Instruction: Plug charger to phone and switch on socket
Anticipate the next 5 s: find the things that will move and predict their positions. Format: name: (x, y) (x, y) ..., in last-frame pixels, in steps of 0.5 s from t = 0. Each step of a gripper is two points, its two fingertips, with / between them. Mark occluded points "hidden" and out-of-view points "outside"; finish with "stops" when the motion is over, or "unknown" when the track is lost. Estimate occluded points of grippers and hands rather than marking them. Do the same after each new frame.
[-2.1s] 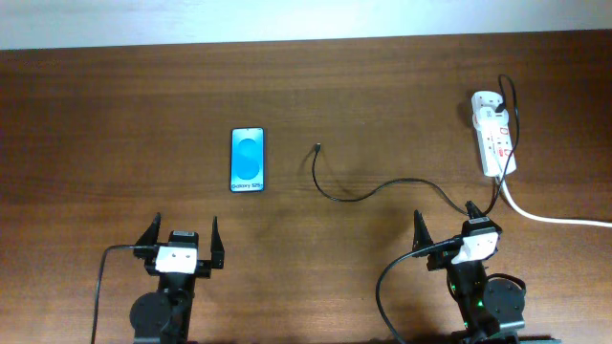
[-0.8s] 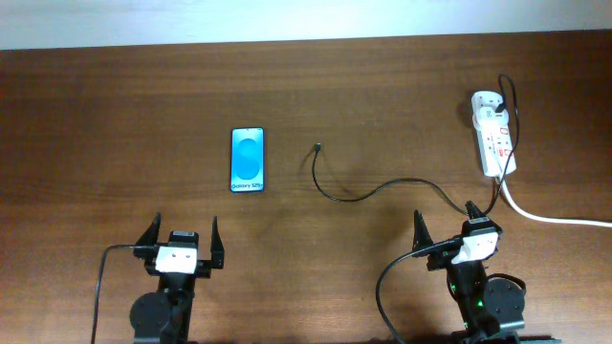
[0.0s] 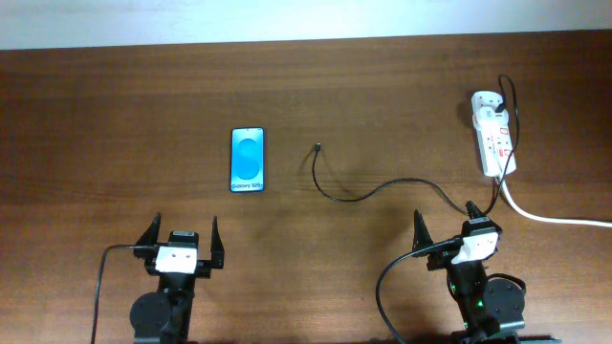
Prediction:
robot's left gripper: (160, 216)/(213, 219) (160, 216)/(213, 219) (160, 216)/(213, 219) (145, 170)/(203, 175) (183, 119)/(231, 125) (219, 119)/(262, 119) (229, 159)/(271, 155) (230, 161)/(271, 159) (229, 158)/(270, 156) (233, 161)/(265, 161) (234, 153)/(266, 152)

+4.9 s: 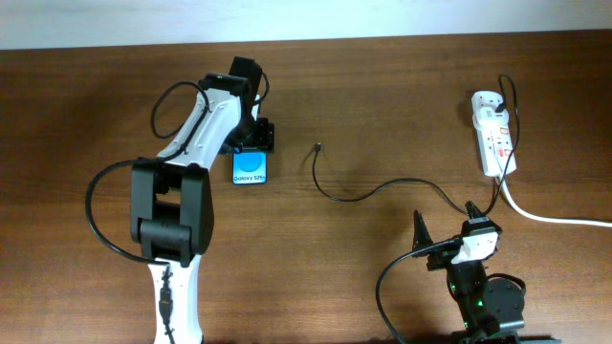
blue Galaxy phone: (250, 150) (241, 143) (246, 135) (217, 127) (209, 127) (209, 130) (210, 123) (227, 115) (243, 111) (258, 120) (273, 129)
robot's left gripper: (235, 152)/(267, 151) (223, 146)/(257, 135) (231, 137)/(264, 122) (204, 135)/(232, 111) (197, 138)/(224, 113) (196, 141)/(224, 116) (197, 134)/(224, 109) (229, 133)/(248, 100) (245, 128)/(259, 91) (258, 131)/(274, 94) (266, 110)/(266, 110)
robot's right gripper: (417, 212)/(466, 204) (417, 212)/(466, 204) (419, 210)/(468, 202) (396, 174)/(440, 167) (375, 158)/(409, 167) (353, 130)/(385, 138) (311, 129)/(330, 136) (318, 100)/(340, 109) (265, 124)/(294, 122) (262, 115)/(274, 116) (278, 116)/(279, 116)

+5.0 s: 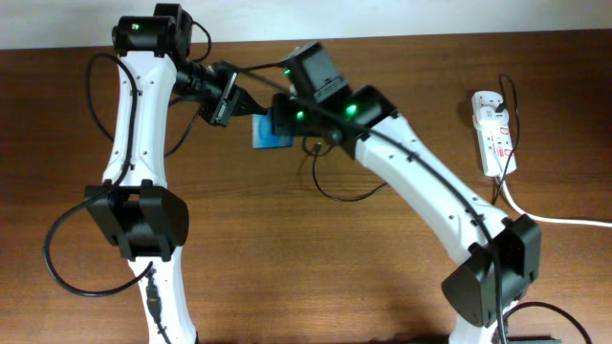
blue Galaxy phone: (273, 129) (320, 35) (308, 25) (300, 20) (292, 40) (263, 92) (231, 97) (236, 97) (241, 97) stops
black charger cable: (417, 180) (417, 180) (417, 180) (417, 180) (417, 180) (417, 180) (419, 182) (423, 187) (428, 192) (423, 192) (419, 190)
robot's left gripper: (266, 110)/(266, 110) (278, 76)/(285, 63) (295, 36)/(303, 20) (298, 6)/outside outside (239, 62)/(240, 61) (235, 69)/(235, 68) (236, 71)/(236, 70) (257, 69)/(257, 68) stops
robot's right gripper: (278, 116)/(279, 116) (341, 30)/(341, 31) (324, 22)/(324, 22) (314, 27)/(314, 28) (303, 41)/(308, 52) (338, 114)/(358, 120) (307, 147)/(318, 155) (311, 144)/(312, 144) (332, 172)/(335, 172) (322, 175)/(339, 182) (305, 186)/(308, 189)

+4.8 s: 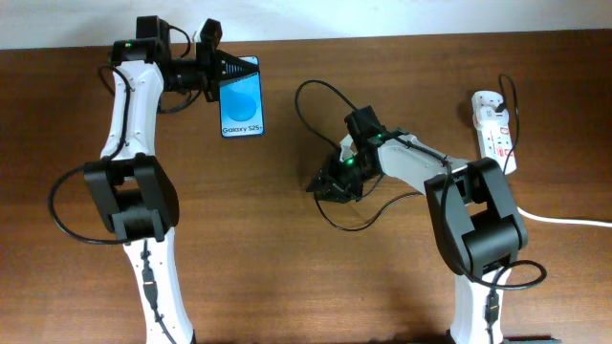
blue Galaxy phone: (241, 97) (241, 97) (260, 102) (279, 101) (287, 99) (287, 99) (286, 94) (287, 85) (292, 75) (296, 77) (299, 78)
black charger cable: (421, 193) (416, 185) (402, 188) (396, 189) (396, 187) (397, 187) (398, 186) (398, 184) (400, 181) stops
robot's left gripper: (257, 69)/(257, 68) (257, 70)/(257, 69) (286, 78)/(286, 77) (291, 71)/(291, 70) (306, 73)/(306, 72) (306, 73)/(306, 72) (306, 72)/(306, 71) (304, 52)/(304, 51) (310, 49)/(310, 48) (316, 51)/(316, 50) (320, 53)/(320, 52)
robot's right gripper: (308, 191)/(317, 198) (307, 164)/(307, 164) (287, 173)/(287, 173) (270, 170)/(270, 170) (274, 163)/(274, 163) (277, 165)/(277, 165) (280, 160)/(280, 160) (278, 149)/(278, 149) (285, 142)/(285, 142) (291, 138)/(291, 138) (290, 140)/(290, 140)

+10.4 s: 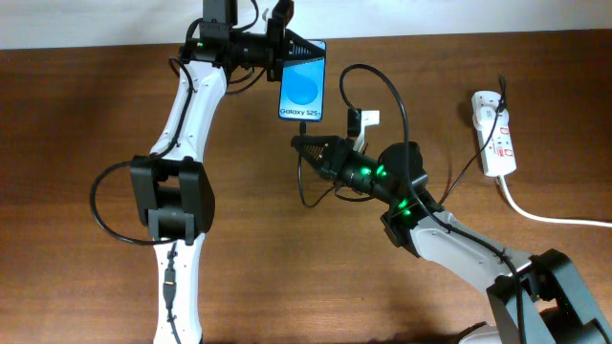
blue Galaxy phone: (302, 80) (304, 80) (304, 79) (304, 80) (304, 81) (305, 81) (305, 82) (305, 83) (298, 104) (285, 142) (278, 152)
black charger cable: (405, 180) (405, 180) (405, 181) (405, 180) (405, 180) (405, 180) (404, 181) (403, 182) (402, 186) (401, 190) (398, 190)
robot's left gripper: (323, 54)/(323, 53) (324, 54)/(324, 53) (324, 53)/(324, 52) (324, 54)/(324, 53) (324, 54)/(324, 53) (327, 55)/(327, 54) (329, 55)/(329, 54) (336, 59)/(336, 58) (309, 63)/(309, 62) (288, 121)/(288, 121) (284, 135)/(293, 131)
robot's right gripper: (295, 141)/(295, 141) (293, 143)/(293, 143) (294, 143)/(294, 144) (294, 140)/(294, 140) (294, 140)/(294, 140) (294, 139)/(294, 139) (297, 139)/(297, 139) (313, 120)/(314, 124) (338, 136)/(363, 154) (376, 149)/(422, 152) (376, 152)/(423, 155)

